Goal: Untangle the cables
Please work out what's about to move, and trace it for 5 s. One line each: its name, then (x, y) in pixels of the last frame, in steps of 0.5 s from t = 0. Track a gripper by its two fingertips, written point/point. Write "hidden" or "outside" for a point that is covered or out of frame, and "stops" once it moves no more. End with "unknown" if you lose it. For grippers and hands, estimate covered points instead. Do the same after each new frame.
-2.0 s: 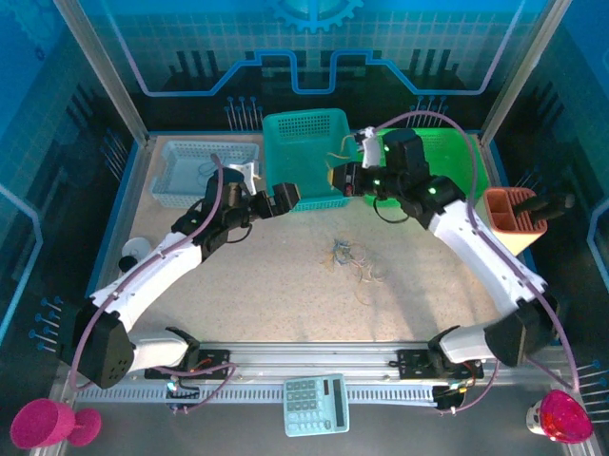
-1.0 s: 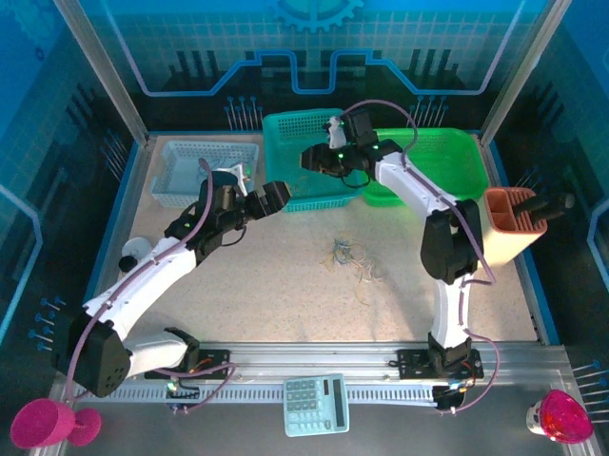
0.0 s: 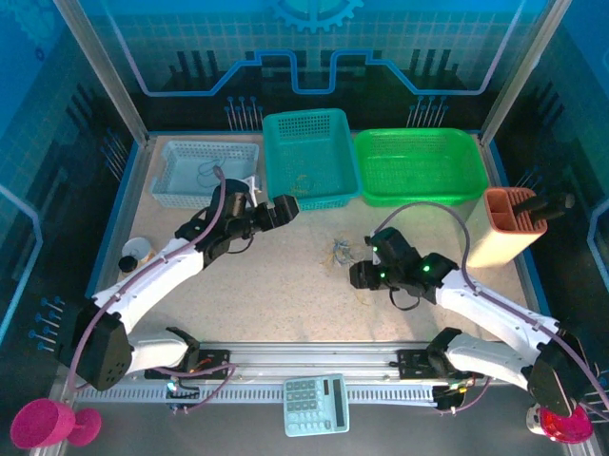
yellow cable: (360, 279) hidden hidden (353, 249) (348, 228) (340, 204) (338, 198) (336, 198) (333, 196) (324, 183) (305, 166)
robot's left gripper: (269, 215)/(295, 206) (274, 217)/(300, 207) (275, 217)/(301, 207) (277, 216)/(303, 207) (288, 215)/(312, 212) (298, 210)/(319, 205) (308, 204)/(319, 189) (323, 195)/(334, 176) (326, 170)/(326, 170) (319, 140)/(319, 139) (307, 124)/(308, 124)
robot's right gripper: (354, 275)/(369, 274) (354, 292)/(364, 291) (357, 292)/(359, 291) (349, 249)/(350, 249) (345, 224)/(345, 224) (346, 217)/(346, 217) (344, 215)/(345, 215) (338, 216)/(339, 216) (337, 229)/(337, 229) (332, 226)/(345, 228) (352, 237)/(370, 239)

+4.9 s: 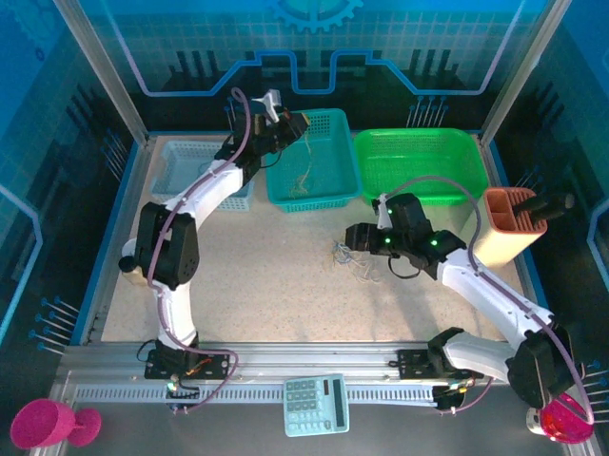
yellow cable: (304, 163) (307, 175) (308, 181) stops
robot's left gripper: (307, 121)/(307, 120) (295, 138)/(313, 132) (289, 146)/(315, 139) (302, 186)/(329, 182) (303, 185)/(328, 183) (300, 192)/(325, 188) (299, 205)/(323, 199) (301, 206)/(325, 200) stops
robot's right gripper: (347, 237)/(365, 239) (373, 261)/(393, 263) (377, 277)/(391, 280) (374, 278)/(384, 280) (376, 276)/(376, 276) (369, 239)/(372, 240) (361, 247)/(375, 249) (360, 247)/(369, 248) (366, 250)/(381, 252) (377, 276)/(390, 278) (376, 277)/(377, 277)

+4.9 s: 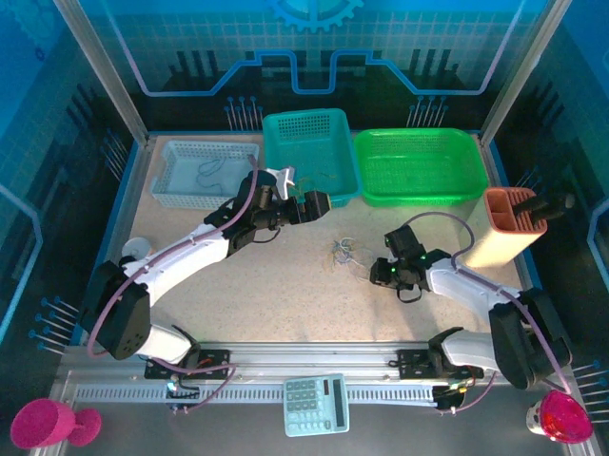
white cable: (360, 262) (357, 254) (351, 235) (349, 230) (349, 234) (350, 235) (351, 235) (353, 240) stops
white cable: (357, 262) (356, 258) (355, 249) (355, 249) (356, 252) (356, 253) stops
robot's left gripper: (305, 208)/(329, 203) (304, 206)/(328, 201) (303, 209)/(327, 205) (305, 214)/(329, 209) (307, 229)/(328, 225) (320, 235)/(338, 231) (334, 229)/(335, 229) (332, 215)/(332, 215) (326, 198)/(338, 197) (317, 239)/(332, 238) (326, 243)/(340, 243)
robot's right gripper: (374, 277)/(383, 278) (371, 247)/(372, 247) (362, 220)/(362, 220) (356, 214)/(357, 214) (360, 221)/(360, 221) (361, 222)/(361, 222) (361, 223)/(362, 223) (369, 229)/(370, 229) (370, 239)/(370, 239) stops

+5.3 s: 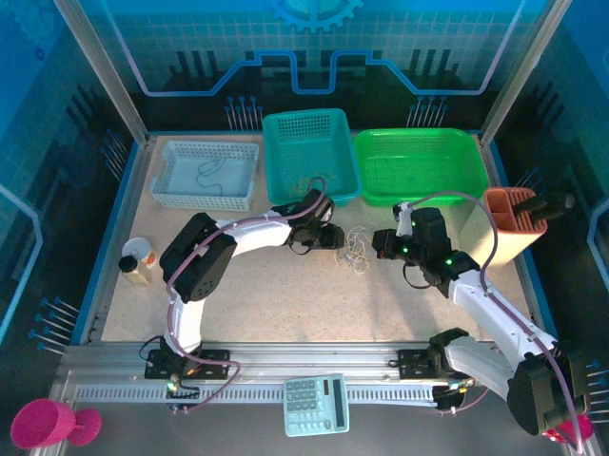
white cable: (355, 243) (355, 243) (353, 242) (351, 233) (351, 219) (350, 199) (350, 160) (349, 187) (341, 196) (344, 205) (347, 213)
robot's left gripper: (328, 243)/(340, 243) (328, 244)/(338, 245) (331, 245)/(332, 245) (338, 201)/(338, 201) (348, 184)/(348, 184) (352, 156)/(353, 156) (325, 80)/(326, 80) (324, 107)/(325, 107) (322, 133)/(322, 133) (333, 150)/(333, 150) (342, 154)/(342, 154)
robot's right gripper: (373, 236)/(374, 236) (373, 236)/(374, 236) (373, 236)/(374, 236) (369, 238)/(378, 239) (361, 236)/(383, 236) (350, 236)/(369, 237) (348, 245)/(367, 247) (352, 233)/(374, 234) (370, 211)/(394, 209) (342, 205)/(358, 191) (322, 197)/(333, 187)

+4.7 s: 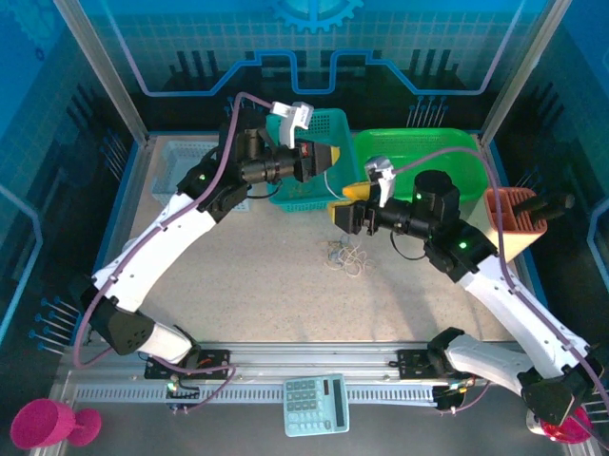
white cable: (345, 209) (348, 216) (360, 213) (401, 152) (404, 132) (401, 152) (399, 168) stops
robot's left gripper: (337, 152)/(337, 152) (345, 156)/(345, 156) (334, 152)/(353, 156) (297, 154)/(325, 157) (289, 166)/(316, 168) (291, 171)/(318, 170) (297, 177)/(323, 175) (298, 191)/(324, 189) (299, 197)/(325, 194) stops
robot's right gripper: (330, 205)/(344, 192) (323, 191)/(329, 187) (348, 171)/(348, 171) (395, 102)/(395, 102) (416, 70)/(416, 70) (390, 131)/(408, 137) (397, 116)/(421, 124) (369, 212)/(391, 217) (372, 263)/(387, 266) (370, 267)/(383, 269) (373, 270)/(373, 270)

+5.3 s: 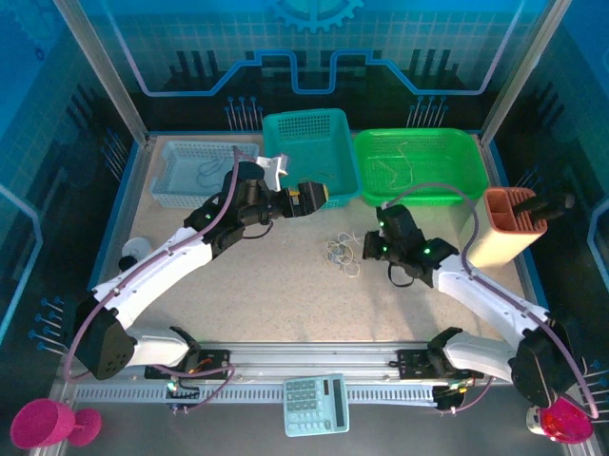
white cable: (348, 254) (347, 219) (345, 219) (345, 220) (347, 219) (348, 218) (347, 216) (343, 213) (340, 212) stops
robot's left gripper: (301, 196)/(326, 192) (296, 196)/(322, 193) (303, 205)/(323, 204) (315, 212)/(331, 210) (327, 210)/(342, 209) (343, 206)/(345, 206) (332, 184)/(333, 184) (330, 175)/(330, 175) stops
robot's right gripper: (369, 241)/(369, 241) (364, 193)/(365, 193) (361, 195)/(362, 195) (361, 196)/(362, 196) (360, 198)/(360, 198) (362, 201)/(363, 201) (375, 214)/(376, 215) (372, 226)/(374, 226) (368, 215)/(383, 215) (349, 211)/(366, 209) (328, 204)/(342, 204)

